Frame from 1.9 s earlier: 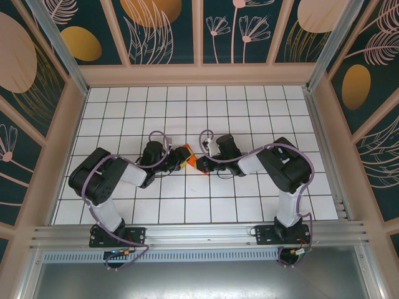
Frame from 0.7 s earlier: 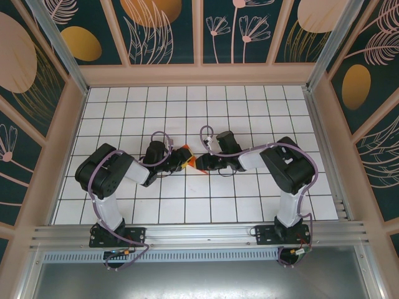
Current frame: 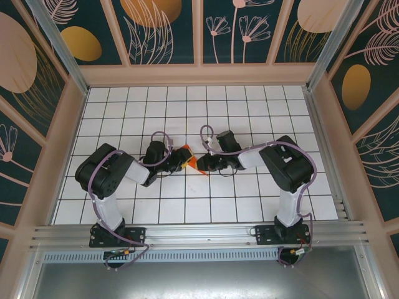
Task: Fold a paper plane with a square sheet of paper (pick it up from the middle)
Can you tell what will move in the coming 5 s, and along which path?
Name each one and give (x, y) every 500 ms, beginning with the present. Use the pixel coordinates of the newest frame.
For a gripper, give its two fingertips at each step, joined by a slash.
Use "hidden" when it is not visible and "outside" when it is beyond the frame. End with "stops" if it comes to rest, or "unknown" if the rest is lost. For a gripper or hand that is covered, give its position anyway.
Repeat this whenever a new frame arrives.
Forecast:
robot's right gripper: (196, 167)/(197, 167) (197, 168)/(200, 168) (198, 167)/(200, 167) (198, 165)/(199, 166) (199, 168)/(200, 169) (199, 169)/(201, 169) (201, 173)/(203, 172) stops

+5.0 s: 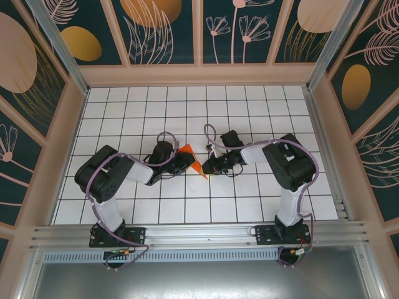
robot's left gripper: (193, 162)/(195, 160) (193, 162)/(195, 160) (193, 162)/(194, 162) (193, 162)/(194, 162) (193, 162)/(193, 162) (193, 162)/(193, 162) (193, 162)/(193, 162) (194, 162)/(194, 161) (194, 161)/(194, 161) (190, 156)/(193, 155) (187, 153)/(191, 152)
robot's right gripper: (201, 173)/(202, 173) (204, 170)/(205, 170) (197, 165)/(198, 165) (198, 169)/(198, 169) (199, 170)/(199, 170) (198, 172)/(198, 172) (205, 176)/(205, 176) (208, 174)/(209, 174) (200, 167)/(200, 167) stops

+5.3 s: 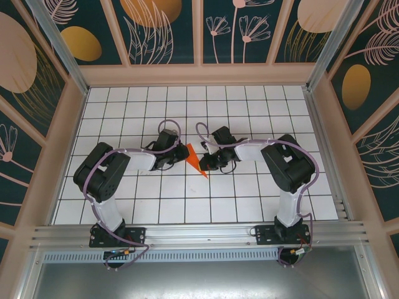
robot's left gripper: (184, 153)/(186, 152) (175, 147)/(178, 146) (175, 140)/(176, 140) (193, 159)/(193, 159) (179, 150)/(179, 150) (170, 140)/(171, 139) (187, 154)/(187, 154) stops
robot's right gripper: (201, 169)/(201, 169) (201, 169)/(201, 169) (201, 169)/(201, 169) (201, 169)/(201, 169) (201, 169)/(201, 169) (201, 169)/(201, 169) (201, 169)/(201, 169) (197, 162)/(198, 162) (193, 163)/(193, 162) (201, 171)/(201, 171) (209, 175)/(209, 175)

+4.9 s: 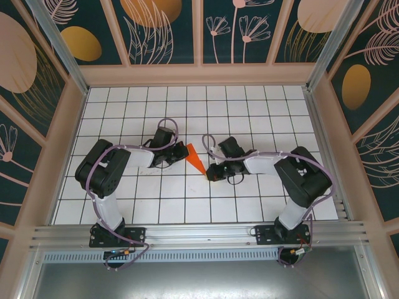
orange paper plane: (191, 158) (191, 157) (191, 157) (191, 158) (198, 155) (206, 151) (214, 147) (217, 150) (217, 155) stops
robot's left gripper: (187, 153)/(187, 153) (180, 145)/(190, 141) (184, 155)/(200, 148) (180, 161)/(191, 155) (180, 161)/(186, 157) (183, 157)/(184, 157) (204, 141)/(204, 141) (211, 153)/(211, 153) (210, 155)/(210, 155) stops
robot's right gripper: (207, 177)/(208, 177) (213, 151)/(221, 150) (223, 145)/(240, 147) (225, 142)/(241, 145) (224, 143)/(240, 146) (225, 143)/(241, 147) (227, 138)/(241, 141) (220, 156)/(227, 157) (218, 160)/(226, 160) (215, 164)/(222, 164) (213, 165)/(222, 165)

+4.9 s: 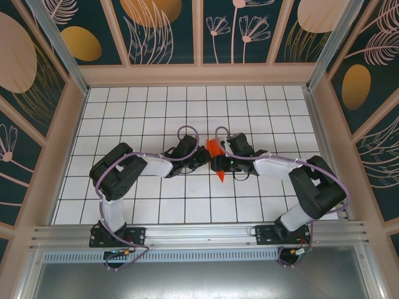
orange paper plane: (217, 158) (217, 158) (218, 156) (220, 153) (218, 150) (210, 126) stops
robot's left gripper: (210, 156)/(210, 156) (210, 156)/(210, 156) (205, 156)/(211, 153) (175, 155)/(191, 145) (167, 159)/(184, 148) (158, 160)/(174, 149) (156, 161)/(173, 150) (148, 147)/(167, 137) (111, 131)/(133, 120) (95, 150)/(116, 139) (104, 140)/(126, 135)
robot's right gripper: (212, 165)/(222, 165) (220, 164)/(222, 164) (220, 163)/(221, 163) (221, 159)/(223, 159) (221, 159)/(222, 159) (212, 133)/(213, 133) (212, 134)/(214, 134) (210, 126)/(216, 127) (253, 98)/(275, 106) (280, 134)/(301, 143) (273, 133)/(294, 138)

